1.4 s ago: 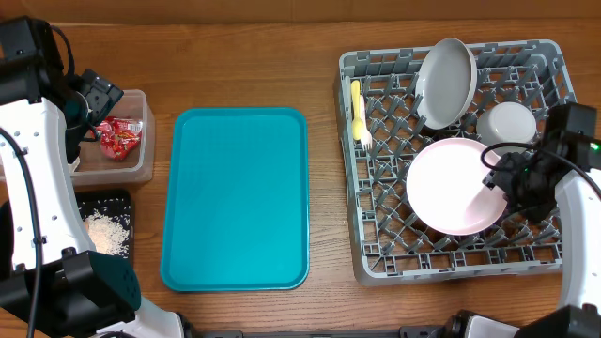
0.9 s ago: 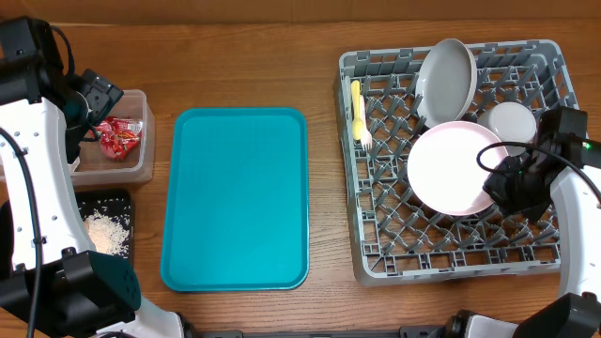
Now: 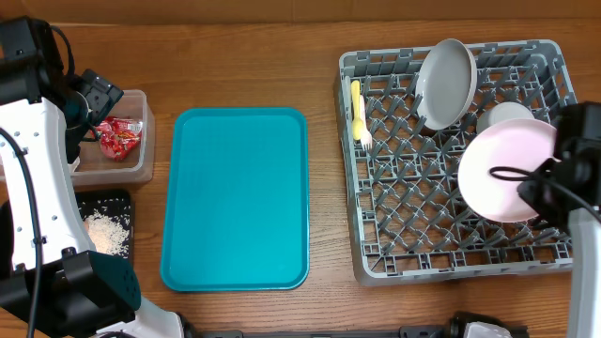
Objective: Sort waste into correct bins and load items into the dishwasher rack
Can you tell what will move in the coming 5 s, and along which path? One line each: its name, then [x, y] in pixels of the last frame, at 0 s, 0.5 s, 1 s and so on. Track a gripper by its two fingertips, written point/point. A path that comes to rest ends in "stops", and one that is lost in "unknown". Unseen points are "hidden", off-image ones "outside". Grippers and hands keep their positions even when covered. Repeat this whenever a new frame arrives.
pink plate: [512, 170] [498, 170] [484, 171] [472, 172] [468, 178] [466, 181] stops
robot's right gripper: [553, 207]/[553, 207] [531, 193]/[531, 193] [524, 188]/[524, 188] [508, 185]/[508, 185] [450, 181]/[506, 197] [439, 144]/[496, 168] [498, 165]/[552, 209] [508, 214]/[541, 267] [509, 215]/[538, 270] [502, 190]/[524, 237] [456, 182]/[487, 201]

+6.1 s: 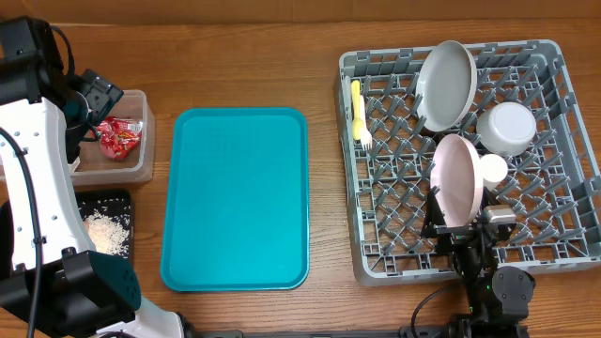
robot's left gripper: [79, 146]/[111, 103] [79, 146]/[111, 103] [79, 146]/[111, 103] [84, 143]/[117, 101] [160, 160]/[210, 129] [182, 146]/[234, 151] [166, 180]/[217, 187] [156, 200]/[204, 197] [147, 202]/[195, 195] stops

